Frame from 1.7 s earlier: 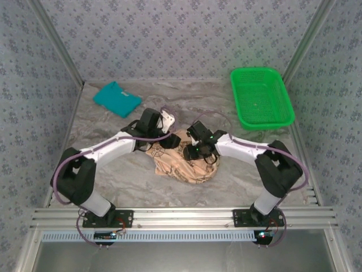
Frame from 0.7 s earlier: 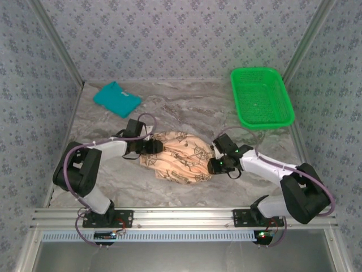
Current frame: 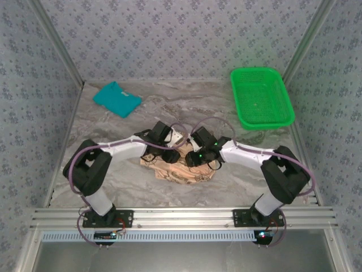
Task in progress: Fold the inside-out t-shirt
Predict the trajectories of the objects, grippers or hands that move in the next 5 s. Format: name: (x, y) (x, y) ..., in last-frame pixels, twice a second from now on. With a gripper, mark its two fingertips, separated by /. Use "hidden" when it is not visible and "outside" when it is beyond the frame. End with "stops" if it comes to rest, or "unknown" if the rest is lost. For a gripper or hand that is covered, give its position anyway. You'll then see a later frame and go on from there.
peach patterned t-shirt: (180, 159) (181, 157) (183, 156) stops
robot's left gripper: (171, 152)/(177, 158) (175, 130)/(175, 130) (164, 152)/(164, 152) (151, 148)/(157, 146) (176, 148)/(183, 151) (182, 138)/(183, 139) (176, 159)/(176, 159) (178, 158)/(178, 158) (170, 156)/(172, 158) (168, 152)/(173, 156) (167, 163)/(176, 170)
robot's right gripper: (188, 162)/(194, 160) (196, 140)/(197, 140) (211, 163)/(211, 163) (204, 160)/(208, 157) (192, 159)/(196, 155) (198, 139)/(198, 139) (196, 157)/(201, 153) (183, 161)/(187, 155) (194, 152)/(195, 152) (187, 187)/(188, 181) (195, 163)/(203, 158)

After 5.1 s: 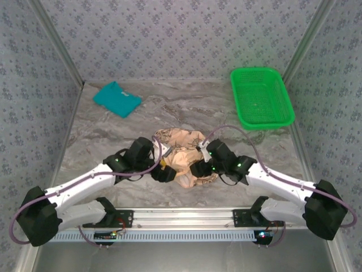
peach patterned t-shirt: (185, 156) (185, 155) (185, 155) (185, 155) (186, 155) (187, 155) (186, 155) (185, 155) (187, 145) (188, 109) (196, 109)
robot's left gripper: (166, 165)/(176, 173) (167, 166)/(167, 166) (164, 155)/(170, 156) (159, 170)/(169, 173) (165, 157)/(166, 157) (158, 156)/(167, 159) (159, 154)/(159, 154) (163, 149)/(163, 149) (166, 127)/(166, 127) (157, 59)/(157, 59) (157, 79)/(157, 79)
robot's right gripper: (192, 167)/(201, 162) (195, 177)/(198, 176) (201, 168)/(211, 167) (192, 168)/(201, 166) (192, 161)/(203, 159) (187, 161)/(198, 157) (199, 162)/(209, 159) (207, 158)/(209, 158) (217, 131)/(217, 131) (224, 60)/(225, 60) (245, 65)/(245, 65)

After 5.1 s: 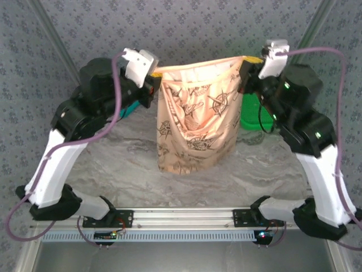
peach patterned t-shirt: (198, 112) (193, 95) (186, 73) (180, 117) (179, 126) (179, 127) (178, 130) (176, 135) (175, 138) stops
robot's left gripper: (159, 74)/(160, 74) (159, 47)/(159, 47) (156, 68)/(156, 68) (148, 167)/(158, 168) (154, 144)/(164, 142) (148, 135)/(158, 132) (149, 134)/(158, 132) (157, 139)/(165, 138) (164, 150)/(164, 150) (164, 154)/(169, 153) (166, 147)/(173, 148)
robot's right gripper: (244, 59)/(244, 59) (228, 28)/(228, 28) (224, 56)/(224, 56) (213, 166)/(222, 165) (176, 150)/(184, 147) (163, 173)/(164, 172) (156, 192)/(158, 187) (180, 149)/(188, 146) (190, 147)/(191, 146) (196, 148)/(202, 146) (182, 153)/(187, 152)

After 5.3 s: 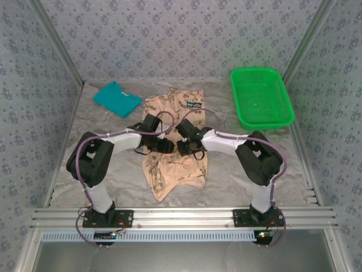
robot's left gripper: (167, 149)/(173, 150) (168, 145)/(169, 144) (169, 141)/(171, 141) (163, 141)/(167, 141) (169, 164)/(177, 165) (180, 160)/(180, 160) (177, 162)/(177, 162) (179, 162)/(179, 162) (179, 164)/(181, 167) (172, 159)/(177, 163) (178, 156)/(179, 157)
robot's right gripper: (182, 150)/(185, 150) (179, 145)/(179, 145) (180, 171)/(183, 169) (184, 164)/(189, 160) (185, 160)/(186, 160) (190, 154)/(190, 154) (197, 153)/(198, 153) (188, 156)/(193, 154) (187, 154)/(187, 153) (188, 156)/(194, 154) (186, 163)/(186, 163)

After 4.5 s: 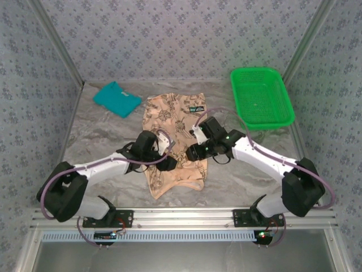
robot's left gripper: (172, 159)/(178, 163) (178, 156)/(179, 157) (174, 148)/(174, 148) (175, 152)/(175, 152) (176, 152)/(176, 152) (175, 147)/(175, 147) (168, 146)/(173, 146) (171, 167)/(177, 168) (178, 160)/(178, 160) (183, 160)/(183, 160) (183, 163)/(183, 163)
robot's right gripper: (188, 156)/(194, 154) (186, 163)/(186, 163) (203, 169)/(204, 168) (182, 161)/(187, 157) (188, 165)/(190, 163) (180, 175)/(180, 174) (184, 170)/(187, 165) (182, 168)/(186, 166) (186, 170)/(186, 170) (192, 165)/(197, 161) (189, 167)/(191, 161)

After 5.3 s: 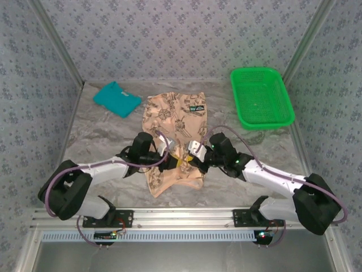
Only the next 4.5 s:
robot's left gripper: (181, 162)/(181, 162) (168, 165)/(172, 167) (172, 162)/(178, 169) (172, 151)/(177, 157) (170, 148)/(176, 152) (167, 157)/(173, 161) (166, 155)/(166, 155) (169, 152)/(169, 152) (169, 154)/(169, 154) (162, 152)/(168, 151)
robot's right gripper: (187, 159)/(187, 159) (175, 154)/(175, 153) (193, 150)/(198, 145) (197, 148)/(202, 142) (179, 169)/(181, 161) (175, 169)/(176, 162) (177, 177)/(177, 177) (176, 165)/(178, 157) (173, 168)/(173, 168) (167, 191)/(166, 184)

